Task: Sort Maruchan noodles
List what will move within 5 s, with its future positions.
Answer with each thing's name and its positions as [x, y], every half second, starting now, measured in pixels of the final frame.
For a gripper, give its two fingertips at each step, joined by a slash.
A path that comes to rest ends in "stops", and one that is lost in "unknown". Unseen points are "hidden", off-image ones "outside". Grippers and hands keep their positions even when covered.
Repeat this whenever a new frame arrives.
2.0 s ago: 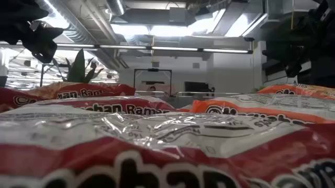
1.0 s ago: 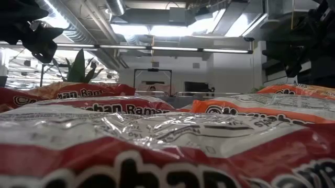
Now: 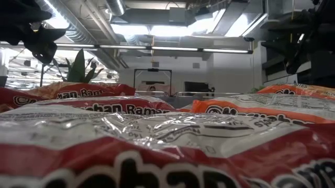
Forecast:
orange Maruchan ramen packet: [298, 94] [298, 94] [298, 94] [298, 93] [298, 93] [281, 87] [237, 71] [201, 50] [181, 64] [173, 79] [174, 87]
robot's left gripper: [64, 32]/[52, 17] [76, 26]/[71, 12] [76, 17]/[70, 1] [76, 19]/[71, 3] [77, 20]/[72, 4] [77, 20]/[72, 4] [77, 22]/[73, 7] [78, 25]/[74, 10] [78, 27]/[75, 12] [78, 30]/[76, 16] [78, 32]/[76, 18]
robot's right gripper: [266, 29]/[262, 43] outside/[260, 8] [292, 64]/[288, 76] [291, 115]/[282, 125] [292, 124]/[287, 129] [289, 113]/[289, 113] [245, 69]/[245, 69] [204, 39]/[204, 39] [183, 60]/[183, 60] [176, 75]/[176, 75] [178, 88]/[178, 88]

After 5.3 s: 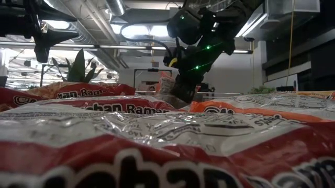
orange Maruchan ramen packet: [175, 92] [172, 99] [170, 103] hidden hidden hidden hidden hidden hidden hidden hidden
translucent gray plastic bin: hidden hidden hidden hidden hidden hidden hidden [207, 103] [182, 102] [175, 102] [175, 102]
robot's left gripper: [78, 33]/[77, 19] [78, 33]/[77, 19] [78, 33]/[77, 19] [78, 34]/[77, 21] [78, 35]/[77, 22] [78, 35]/[77, 22] [78, 36]/[78, 23] [78, 36]/[78, 23] [78, 37]/[78, 25] stops
robot's right gripper: [178, 92]/[178, 92] [172, 104]/[173, 101] [167, 103]/[169, 96] [182, 90]/[183, 94] [281, 87]/[275, 91] [273, 70]/[279, 72] [302, 94]/[306, 93] [245, 98]/[246, 99] [214, 98]/[214, 98] [246, 73]/[246, 74] [293, 81]/[296, 81]

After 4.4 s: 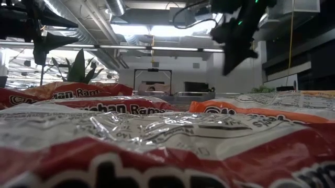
blue Maruchan ramen packet: hidden hidden hidden hidden hidden hidden hidden [149, 66] [154, 81] hidden hidden
robot's right gripper: [226, 76]/[226, 76] [284, 70]/[286, 73] [321, 117]/[324, 110] [314, 133]/[315, 118] [311, 124]/[312, 118] [276, 90]/[277, 90] [192, 32]/[193, 32] [149, 44]/[149, 44] [156, 75]/[156, 75] [158, 78]/[163, 83] [147, 38]/[150, 48]

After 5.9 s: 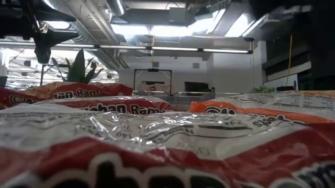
blue Maruchan ramen packet: hidden hidden hidden hidden hidden [275, 78] [213, 66] [162, 59] [156, 71] [157, 85] hidden
robot's left gripper: [78, 33]/[76, 19] [78, 35]/[77, 22] [78, 39]/[78, 27] [78, 41]/[78, 30] [78, 42]/[78, 30] [78, 42]/[78, 30] [78, 42]/[78, 30] [78, 42]/[78, 30] [78, 43]/[78, 31] stops
robot's right gripper: outside/[330, 61] outside outside outside outside [318, 65]/[318, 65] [206, 50]/[206, 50] [159, 29]/[159, 29] [157, 63]/[157, 63] [157, 81]/[157, 81] [155, 81]/[159, 84]

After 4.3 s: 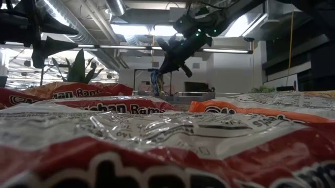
blue Maruchan ramen packet: hidden hidden hidden hidden hidden hidden hidden hidden [128, 98] [128, 98] [120, 93]
red Maruchan ramen packet: [77, 93] [77, 93] [77, 93] [77, 93] [77, 93] [77, 93] [77, 93] [77, 93] [74, 91] [73, 91] [67, 92]
robot's left gripper: [78, 44]/[78, 32] [78, 45]/[78, 33] [78, 43]/[78, 32] [77, 42]/[75, 29] [74, 65]/[74, 52] [60, 87]/[61, 74] [61, 91]/[64, 79] [65, 91]/[71, 80] [68, 92]/[74, 80] stops
robot's right gripper: [157, 74]/[157, 74] [157, 82]/[157, 83] [147, 63]/[152, 70] [165, 48]/[167, 56] [192, 47]/[191, 54] [118, 23]/[119, 33] [106, 62]/[107, 69] [111, 93]/[108, 95] [122, 97]/[115, 100] [123, 100]/[120, 101] [120, 87]/[120, 87]

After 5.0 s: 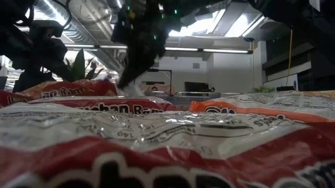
blue Maruchan ramen packet: [120, 93] [110, 72] [116, 79] [122, 85] [127, 90] hidden hidden hidden hidden hidden hidden
robot's left gripper: [68, 92]/[74, 81] [68, 92]/[73, 81] [70, 92]/[76, 81] [71, 91]/[77, 81] [73, 90]/[79, 80] [74, 90]/[80, 80] [74, 90]/[80, 80] [73, 91]/[78, 80] [74, 90]/[78, 80] [72, 89]/[77, 78] [66, 102]/[74, 91]
robot's right gripper: [120, 87]/[120, 87] [117, 56]/[117, 56] [125, 55]/[125, 55] [130, 59]/[130, 59] [128, 78]/[128, 78] [128, 79]/[129, 79] [129, 79]/[133, 78] [137, 27]/[136, 32] [158, 43]/[152, 47] [144, 85]/[142, 89] [130, 88]/[144, 98]

